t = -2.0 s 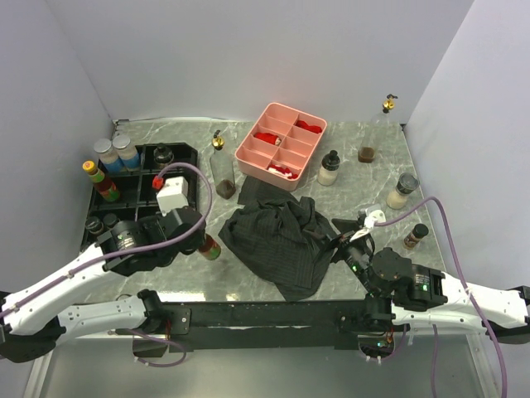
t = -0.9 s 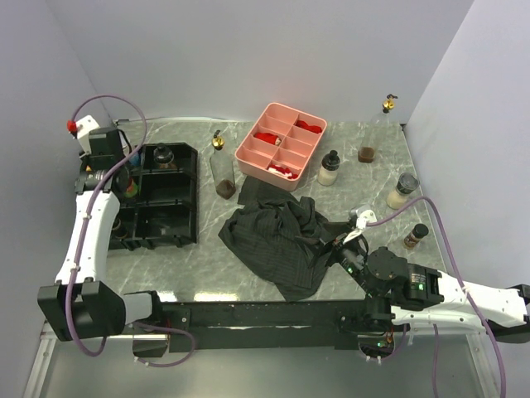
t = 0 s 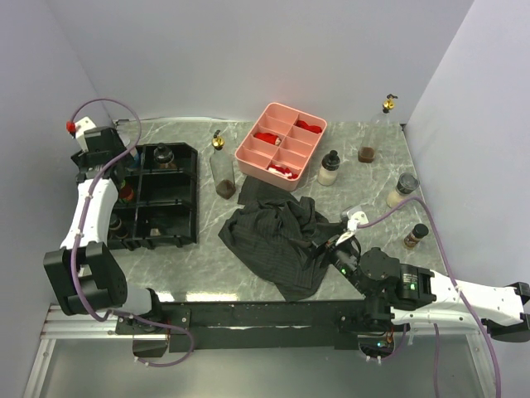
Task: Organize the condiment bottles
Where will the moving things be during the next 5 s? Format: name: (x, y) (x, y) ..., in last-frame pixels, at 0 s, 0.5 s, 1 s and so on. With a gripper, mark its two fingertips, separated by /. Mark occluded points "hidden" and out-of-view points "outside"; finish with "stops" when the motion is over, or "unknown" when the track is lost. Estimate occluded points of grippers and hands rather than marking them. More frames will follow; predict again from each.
small black-capped spice jar: (416, 235) (416, 235) (416, 235) (416, 235) hidden hidden hidden hidden (337, 202) (290, 227) (238, 256)
robot's left gripper: (100, 172)/(121, 158) (105, 163)/(131, 146) (160, 177)/(187, 170) (175, 196)/(202, 194) (175, 197)/(201, 195) (172, 195)/(198, 194) (171, 196)/(198, 193) (170, 196)/(197, 193) (167, 196)/(195, 193) (163, 195)/(191, 192) (162, 195)/(190, 191)
robot's right gripper: (288, 239)/(314, 224) (286, 239)/(312, 225) (283, 240)/(311, 226) (317, 200)/(347, 204) (399, 203)/(418, 228) (415, 219)/(428, 246) (416, 219)/(428, 244) (417, 224)/(423, 236) (375, 198)/(387, 207) (287, 217)/(301, 215) (229, 253)/(241, 244)

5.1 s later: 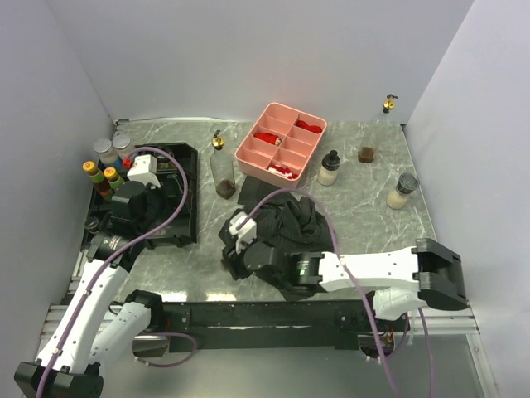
robot's left gripper: (162, 195)/(190, 191) (161, 195)/(189, 191) (161, 196)/(189, 191) (171, 206)/(197, 199) (202, 237)/(230, 234) (208, 267)/(234, 266) (215, 265)/(228, 264) (207, 231)/(221, 229) (137, 199)/(148, 189) (116, 220)/(123, 208) (119, 219)/(125, 207)
robot's right gripper: (222, 259)/(234, 249) (215, 272)/(227, 262) (213, 276)/(232, 260) (232, 256)/(260, 239) (277, 251)/(305, 238) (286, 250)/(313, 238) (286, 251)/(313, 239) (284, 252)/(312, 240) stops

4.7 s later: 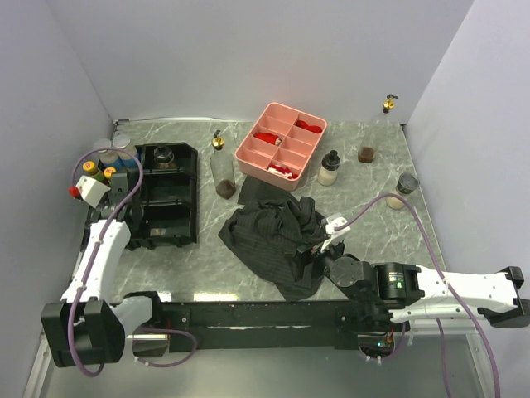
robot's left gripper: (118, 218)/(125, 206) (123, 222)/(129, 211) (124, 223)/(135, 203) (125, 201)/(146, 180) (162, 196)/(184, 188) (166, 198)/(189, 194) stops
robot's right gripper: (284, 253)/(311, 240) (282, 254)/(309, 241) (283, 254)/(310, 240) (282, 255)/(309, 242) (322, 201)/(353, 207) (382, 178)/(406, 198) (393, 166)/(415, 185) (400, 163)/(421, 182) (401, 163)/(423, 181) (409, 174)/(431, 193) (407, 179)/(425, 194)

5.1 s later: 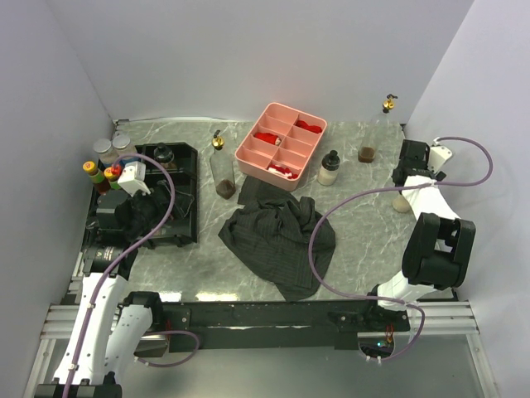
grey-lidded grinder jar: (407, 195) (383, 194) (292, 209) (244, 245) (220, 262) (218, 263) (218, 263) (217, 262) (208, 254) (171, 209) (155, 181)
robot's left gripper: (167, 199)/(191, 195) (162, 198)/(186, 194) (144, 196)/(171, 189) (141, 198)/(168, 190) (141, 199)/(168, 190) (162, 210)/(185, 198) (199, 239)/(227, 235) (205, 259)/(230, 257) (200, 244)/(221, 240) (145, 192)/(164, 179) (141, 177)/(160, 167)
robot's right gripper: (408, 180)/(424, 193) (379, 180)/(397, 190) (288, 198)/(310, 195) (230, 246)/(249, 235) (209, 261)/(230, 247) (220, 246)/(249, 230) (265, 241)/(293, 228) (277, 240)/(305, 229) (278, 241)/(306, 231) (282, 241)/(310, 231) (285, 243)/(312, 233)

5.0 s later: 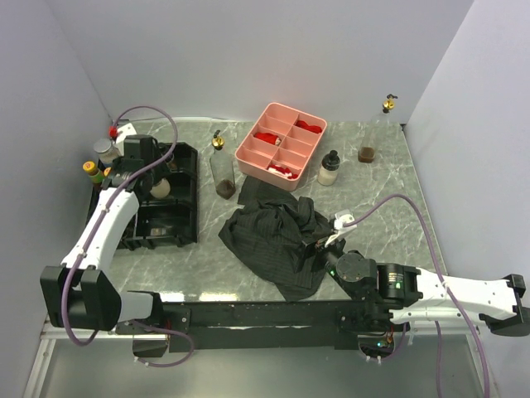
grey-lidded grinder jar: (155, 180) (155, 177) (163, 182) (175, 184) (176, 185) hidden hidden hidden hidden hidden hidden
robot's left gripper: (141, 177)/(160, 167) (142, 175)/(159, 165) (137, 167)/(163, 153) (147, 166)/(172, 153) (156, 184)/(180, 172) (170, 172)/(193, 183) (178, 169)/(198, 186) (181, 173)/(199, 191) (185, 171)/(199, 186) (185, 172)/(198, 184) (167, 173)/(183, 181)
robot's right gripper: (285, 243)/(312, 233) (285, 243)/(312, 233) (286, 244)/(313, 234) (281, 246)/(308, 236) (280, 246)/(307, 235) (286, 243)/(312, 233) (291, 240)/(317, 230) (293, 239)/(319, 229) stops

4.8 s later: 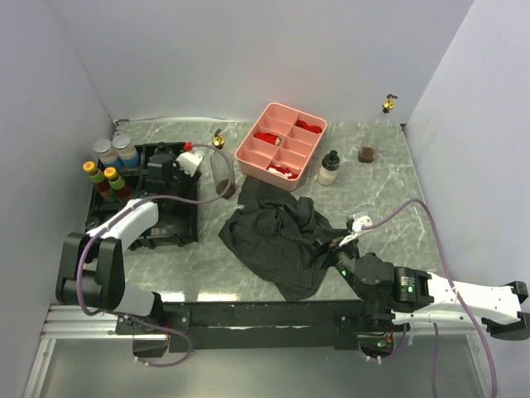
white bottle with black cap: (329, 168) (329, 168) (329, 168) (329, 168) (329, 168) (329, 168) (329, 168) (330, 170) (316, 188) (276, 229) hidden
robot's left gripper: (174, 172)/(189, 182) (153, 176)/(171, 180) (145, 177)/(163, 177) (136, 168)/(165, 169) (139, 152)/(168, 151) (156, 189)/(179, 182) (156, 197)/(180, 191) (156, 197)/(179, 192) (150, 198)/(174, 190) (135, 200)/(160, 189) (131, 202)/(156, 189)
robot's right gripper: (294, 238)/(321, 229) (297, 239)/(323, 229) (297, 239)/(324, 230) (296, 240)/(322, 230) (294, 219)/(323, 214) (323, 170)/(352, 175) (319, 158)/(345, 161) (324, 161)/(343, 163) (325, 162)/(344, 163) (276, 218)/(295, 210) (226, 263)/(243, 249)

